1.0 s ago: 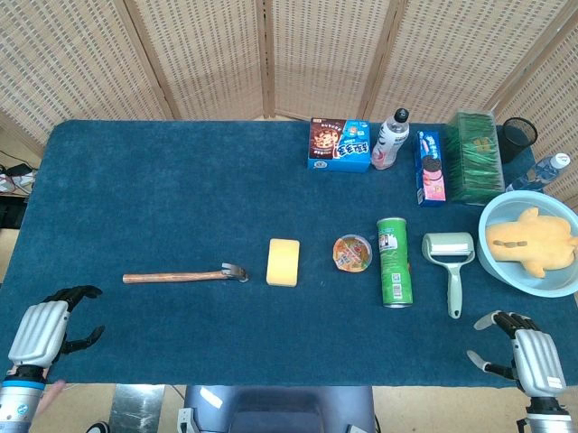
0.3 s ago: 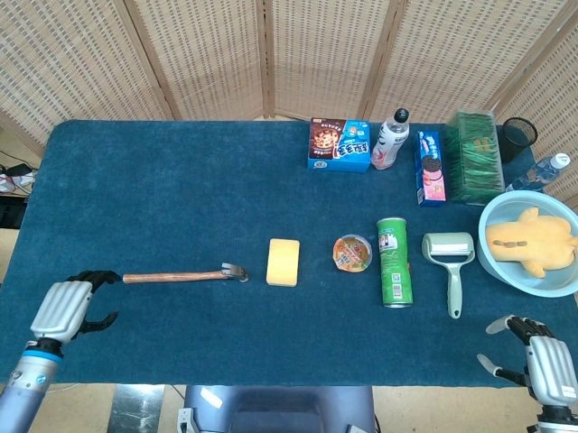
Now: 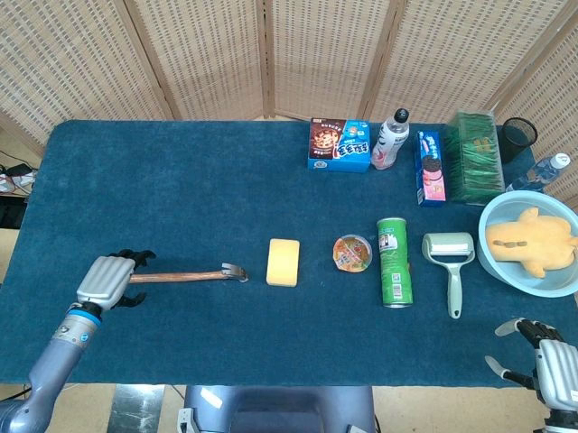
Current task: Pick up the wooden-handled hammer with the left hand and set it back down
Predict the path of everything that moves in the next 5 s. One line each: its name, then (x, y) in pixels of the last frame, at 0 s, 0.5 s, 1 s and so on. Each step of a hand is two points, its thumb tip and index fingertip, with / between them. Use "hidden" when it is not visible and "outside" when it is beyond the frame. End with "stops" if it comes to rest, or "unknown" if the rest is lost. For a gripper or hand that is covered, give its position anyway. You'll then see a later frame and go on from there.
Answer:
wooden-handled hammer: (187, 276) (187, 276) (187, 276) (187, 276) (191, 275) (189, 269) (180, 266) (187, 266) (208, 268) (217, 267) (222, 268)
left robot hand: (145, 294)/(154, 256) (176, 290)/(189, 257) (182, 288)/(195, 255) (187, 288)/(199, 260) (196, 284)/(206, 264) (195, 277)/(203, 261) (188, 272)/(194, 256) (195, 272)/(203, 257) (211, 276)/(221, 260) (217, 278)/(229, 259) (222, 281)/(235, 260)

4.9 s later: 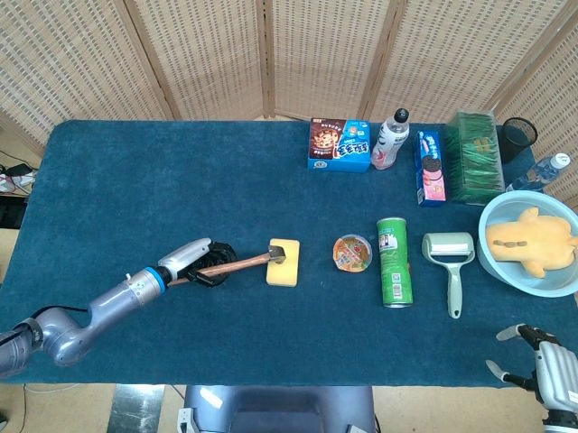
wooden-handled hammer: (223, 268) (219, 271) (226, 269) (224, 277) (227, 279) (212, 271) (179, 264) (168, 262) (173, 264) stops
left robot hand: (220, 281)/(235, 260) (227, 281)/(236, 262) (226, 283)/(237, 262) (228, 289)/(238, 269) (237, 289)/(246, 268) (219, 283)/(229, 261) (183, 277)/(192, 255) (169, 277)/(178, 253) (175, 277)/(177, 219) (144, 293)/(142, 239) (94, 320)/(86, 288)
right robot hand: (487, 362)/(497, 337) (490, 363)/(501, 339) (490, 363)/(500, 339) (490, 363)/(501, 339) (493, 364)/(505, 341) (492, 364)/(503, 340) (486, 362)/(496, 339) (487, 362)/(497, 337) (484, 359)/(494, 336) (480, 350)/(489, 326) (455, 342)/(460, 318)

